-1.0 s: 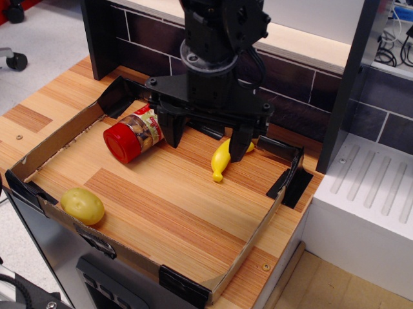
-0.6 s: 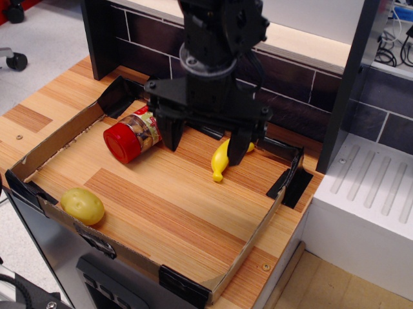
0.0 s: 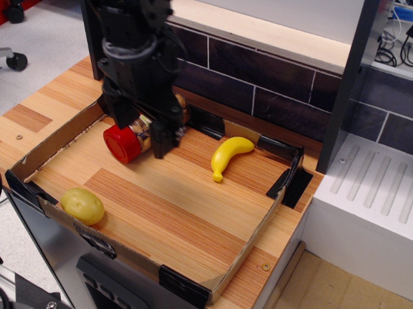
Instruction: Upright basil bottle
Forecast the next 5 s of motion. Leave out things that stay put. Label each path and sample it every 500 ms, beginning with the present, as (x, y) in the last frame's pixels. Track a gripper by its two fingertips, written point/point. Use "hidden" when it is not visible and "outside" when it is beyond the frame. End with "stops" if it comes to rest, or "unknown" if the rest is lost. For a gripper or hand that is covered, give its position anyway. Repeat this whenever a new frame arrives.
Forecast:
red-capped spice bottle: (148, 127) (148, 127) (148, 127) (148, 127) (150, 128) (145, 124) (121, 105) (122, 100) (119, 129) (128, 135) (136, 129)
black robot gripper: (123, 127)/(160, 157) (100, 119)/(137, 146) (94, 122)/(131, 148) (102, 135)/(138, 164) (103, 146)/(137, 175) (99, 142)/(135, 168) (76, 109)/(119, 133) (77, 99)/(121, 118) (73, 120)/(121, 135) (85, 111)/(136, 126) (103, 72)/(156, 90)

